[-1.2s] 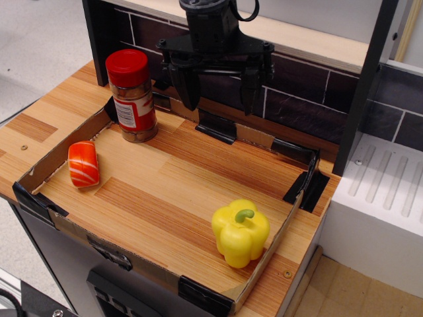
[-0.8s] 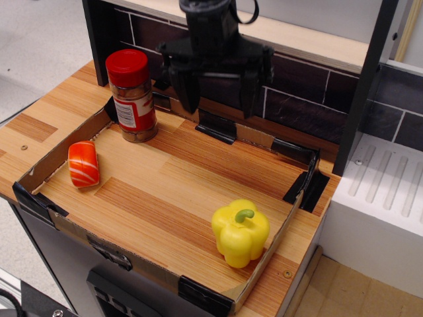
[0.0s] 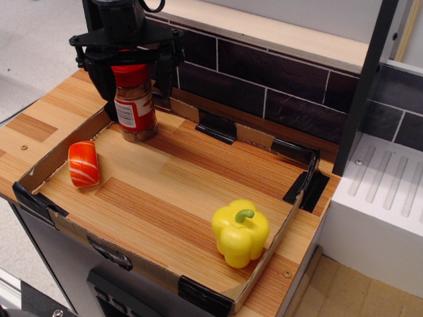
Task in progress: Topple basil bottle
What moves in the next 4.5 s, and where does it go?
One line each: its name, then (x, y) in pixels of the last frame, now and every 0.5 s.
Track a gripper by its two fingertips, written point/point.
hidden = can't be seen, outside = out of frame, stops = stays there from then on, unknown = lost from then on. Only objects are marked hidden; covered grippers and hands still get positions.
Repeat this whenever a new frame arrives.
red-capped basil bottle: (133, 96) (133, 95) (133, 94) (134, 92) (133, 92) (135, 111) (136, 129) (141, 142) (153, 140) (155, 140)
black robot gripper: (109, 100)/(166, 97) (105, 87)/(160, 80) (100, 75)/(155, 65) (105, 73)/(157, 64) (104, 79)/(156, 70) (110, 119)/(162, 109) (116, 158)/(169, 149) (125, 189)/(178, 178) (134, 176)/(187, 162) (130, 136)/(186, 122)

